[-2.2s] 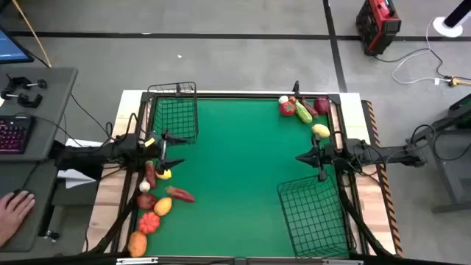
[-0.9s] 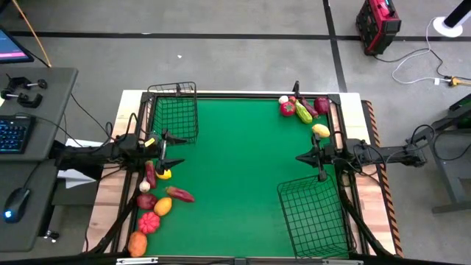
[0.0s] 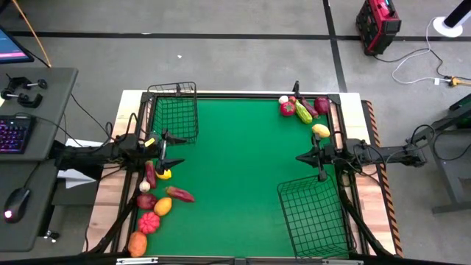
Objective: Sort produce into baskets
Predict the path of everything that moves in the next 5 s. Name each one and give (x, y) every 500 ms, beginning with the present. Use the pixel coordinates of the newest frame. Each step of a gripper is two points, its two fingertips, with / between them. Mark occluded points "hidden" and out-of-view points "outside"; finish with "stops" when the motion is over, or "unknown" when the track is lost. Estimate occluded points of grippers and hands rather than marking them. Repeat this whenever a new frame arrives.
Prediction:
purple eggplant: (180, 194) (180, 194) (180, 194) (180, 194) (180, 194) (180, 194) (180, 194) (180, 194) hidden (188, 177) (174, 112)
robot's left gripper: (187, 142)/(185, 160) (186, 142)/(179, 150) (202, 136)/(201, 149) (221, 141)/(225, 151) (215, 166)/(216, 177) (179, 179)/(176, 200) (177, 181)/(175, 201) (183, 188)/(176, 207) (181, 190)/(177, 204) (189, 178)/(189, 182) (169, 112)/(173, 117)

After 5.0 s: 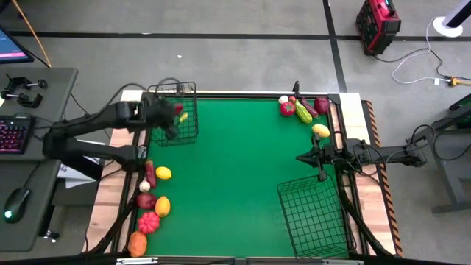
purple eggplant: (174, 112) (188, 124) stops
robot's left gripper: (169, 112)/(173, 117) (171, 109)/(181, 118) (202, 95)/(206, 103) (202, 85)/(207, 89) (198, 78)/(204, 84) (191, 74)/(196, 80) (181, 81)/(187, 90) (182, 86)/(188, 94) (181, 87)/(187, 93) (185, 88)/(192, 94) (188, 88)/(194, 94)
robot's right gripper: (296, 158)/(296, 158) (296, 158)/(296, 158) (296, 156)/(296, 156) (297, 148)/(297, 148) (321, 114)/(321, 114) (302, 109)/(304, 108) (312, 132)/(322, 125) (317, 135)/(327, 126) (315, 135)/(324, 125) (314, 135)/(322, 127) (311, 136)/(320, 129)

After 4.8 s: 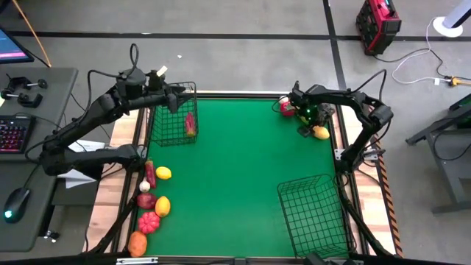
pale yellow potato: (320, 132) (317, 134) (314, 137) (314, 139) (315, 139) (316, 139) (317, 139) (317, 138) (312, 139) (299, 158) (303, 209)
robot's left gripper: (186, 89)/(193, 94) (194, 85)/(195, 93) (196, 92)/(197, 101) (197, 93)/(197, 102) (197, 93)/(197, 102) (197, 97)/(198, 105) (196, 101)/(198, 109) (196, 101)/(198, 109) (195, 98)/(198, 106) (193, 93)/(198, 98) (198, 101)/(201, 110)
robot's right gripper: (313, 135)/(322, 128) (308, 138)/(317, 132) (306, 138)/(315, 132) (305, 137)/(314, 132) (307, 136)/(312, 133) (309, 130)/(319, 122) (311, 138)/(324, 134) (313, 149)/(325, 146) (306, 138)/(315, 135) (298, 169)/(301, 163) (302, 223)/(308, 216)

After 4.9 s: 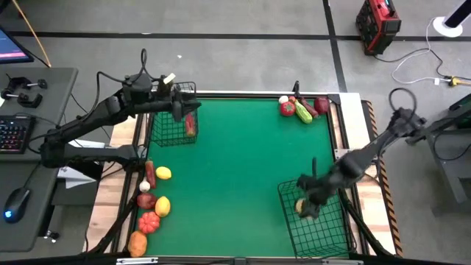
pale yellow potato: (302, 206) (308, 218) (296, 208) (291, 202) (289, 199) (288, 195) (288, 193) (290, 192) (291, 192) (294, 193) (301, 194)
yellow lemon: (163, 173) (163, 173) (163, 173) hidden hidden hidden hidden hidden (197, 160) (196, 156) (211, 159)
robot's left gripper: (197, 97)/(202, 104) (193, 122)/(194, 132) (196, 131)/(195, 142) (194, 148)/(197, 158) (164, 171)/(163, 186) (163, 167)/(160, 181) (162, 167)/(160, 181) (165, 171)/(165, 178) (194, 165)/(195, 173) (195, 152)/(196, 160) (213, 157)/(213, 165)
robot's right gripper: (301, 216)/(305, 209) (300, 225)/(311, 217) (302, 226)/(312, 217) (295, 219)/(303, 208) (287, 208)/(294, 196) (280, 204)/(288, 193) (281, 211)/(289, 200) (289, 204)/(296, 194) (264, 189)/(269, 182) (265, 187)/(265, 186) (271, 170)/(271, 170)

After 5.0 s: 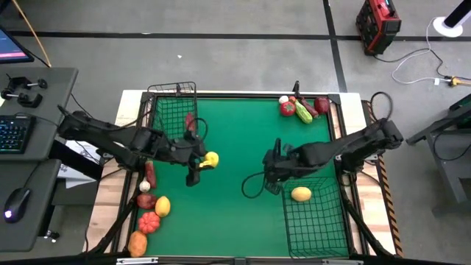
yellow lemon: (211, 159) (253, 183) (294, 196) (304, 244) (306, 240) stops
orange-yellow mango: (163, 206) (163, 206) (163, 206) (163, 206) (163, 206) hidden hidden hidden hidden hidden (256, 167)
robot's left gripper: (213, 157)/(213, 165) (257, 180)/(256, 189) (300, 190)/(297, 205) (279, 175)/(276, 194) (213, 167)/(217, 182) (158, 192)/(171, 202) (159, 204)/(173, 212) (159, 206)/(174, 213) (165, 209)/(175, 215) (190, 176)/(197, 185) (257, 165)/(259, 176)
robot's right gripper: (271, 170)/(271, 170) (295, 124)/(295, 124) (296, 121)/(296, 121) (296, 120)/(296, 120) (298, 120)/(298, 120) (298, 120)/(298, 120) (298, 120)/(298, 120) (298, 120)/(298, 120) (298, 120)/(298, 120) (299, 117)/(299, 117) (302, 107)/(302, 107)

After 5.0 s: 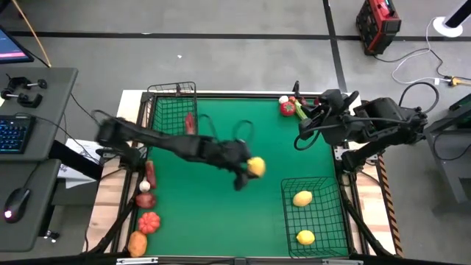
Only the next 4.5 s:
pale yellow potato: (302, 199) (308, 199) (318, 200) stops
orange-yellow mango: (256, 167) (283, 190) (295, 199) stops
robot's left gripper: (257, 165)/(259, 176) (299, 181)/(297, 200) (274, 153)/(275, 172) (234, 130)/(241, 144) (202, 85)/(210, 98) (201, 80)/(210, 91) (202, 80)/(210, 91) (200, 77)/(209, 89) stops
robot's right gripper: (302, 107)/(302, 107) (302, 107)/(302, 107) (302, 108)/(303, 108) (294, 114)/(305, 108) (283, 112)/(299, 107) (281, 106)/(298, 108) (282, 102)/(298, 107) (283, 97)/(300, 100) (281, 115)/(296, 122) (279, 107)/(293, 115)

